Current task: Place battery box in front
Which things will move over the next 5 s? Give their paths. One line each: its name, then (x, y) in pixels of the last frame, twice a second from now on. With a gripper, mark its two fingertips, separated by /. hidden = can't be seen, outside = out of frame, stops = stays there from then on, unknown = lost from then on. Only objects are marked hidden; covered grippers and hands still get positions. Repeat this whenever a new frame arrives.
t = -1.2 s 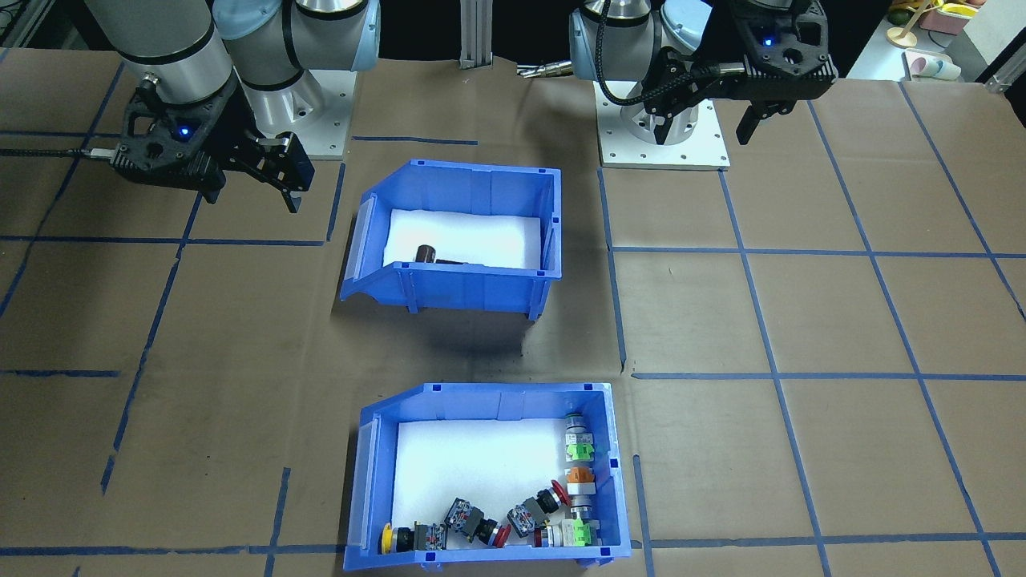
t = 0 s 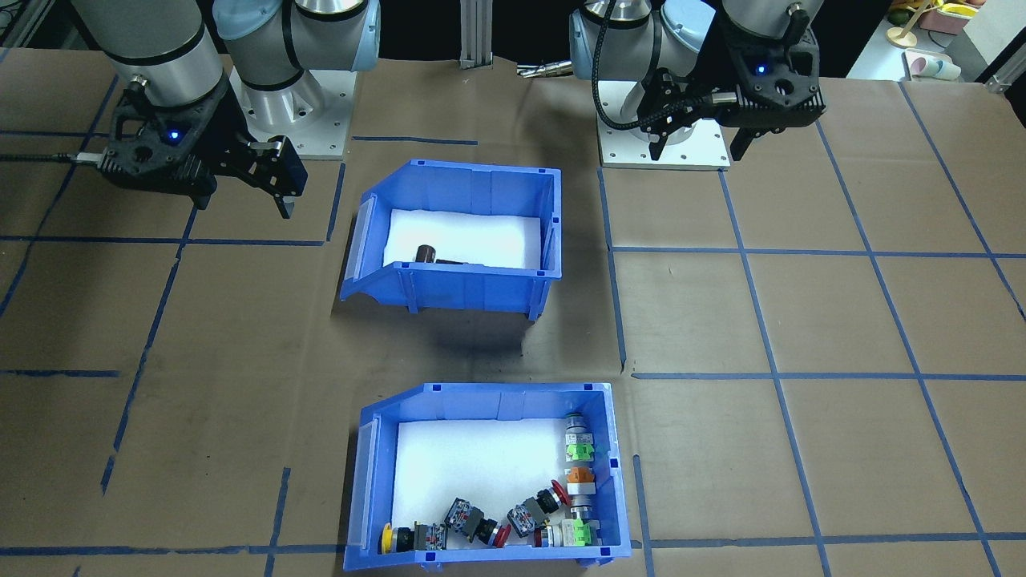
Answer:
blue bin with black batteries: (455, 239) (455, 239) (455, 239) (455, 239) (455, 239) (455, 239) (455, 239) (455, 239) (470, 239) (495, 247) (550, 286)
blue bin with colorful push buttons: (486, 476) (486, 476) (486, 476) (486, 476) (486, 476) (486, 476) (486, 476) (486, 476) (468, 488) (415, 498) (229, 494)
left gripper: (200, 208)/(287, 218) (255, 258)/(320, 262) (309, 309)/(352, 305) (374, 353)/(397, 342) (475, 383)/(480, 359) (499, 396)/(502, 376) (513, 408)/(514, 393) (527, 420)/(527, 411) (511, 433)/(511, 424) (448, 445)/(448, 435) (210, 448)/(212, 438)
right gripper: (654, 159)/(736, 159) (610, 170)/(672, 165) (566, 182)/(609, 172) (528, 190)/(553, 174) (512, 188)/(520, 165) (508, 186)/(513, 166) (506, 184)/(509, 169) (504, 181)/(506, 173) (512, 181)/(515, 173) (529, 189)/(533, 181) (572, 230)/(576, 222)

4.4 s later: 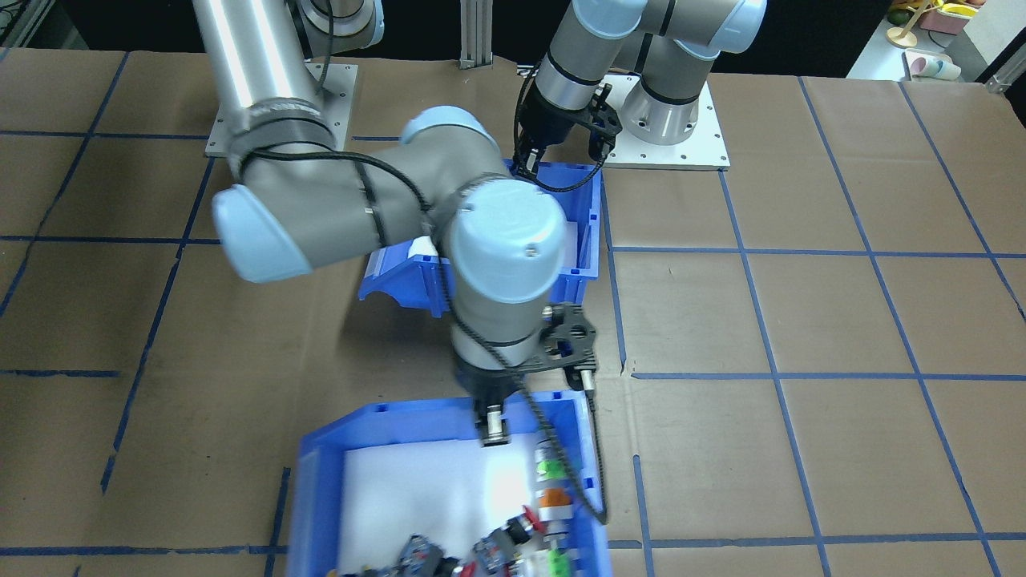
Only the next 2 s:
blue bin with black batteries: (484, 239) (539, 279) (586, 320) (536, 377) (486, 433)
blue bin with colorful push buttons: (451, 498) (265, 494) (93, 485) (99, 410) (105, 335)
left gripper: (494, 444)/(494, 434) (256, 447)/(258, 438) (37, 445)/(40, 435) (55, 363)/(58, 354) (73, 281)/(76, 273)
right gripper: (521, 181)/(524, 173) (563, 222)/(567, 214) (600, 264)/(605, 256) (558, 319)/(562, 310) (517, 374)/(520, 365)

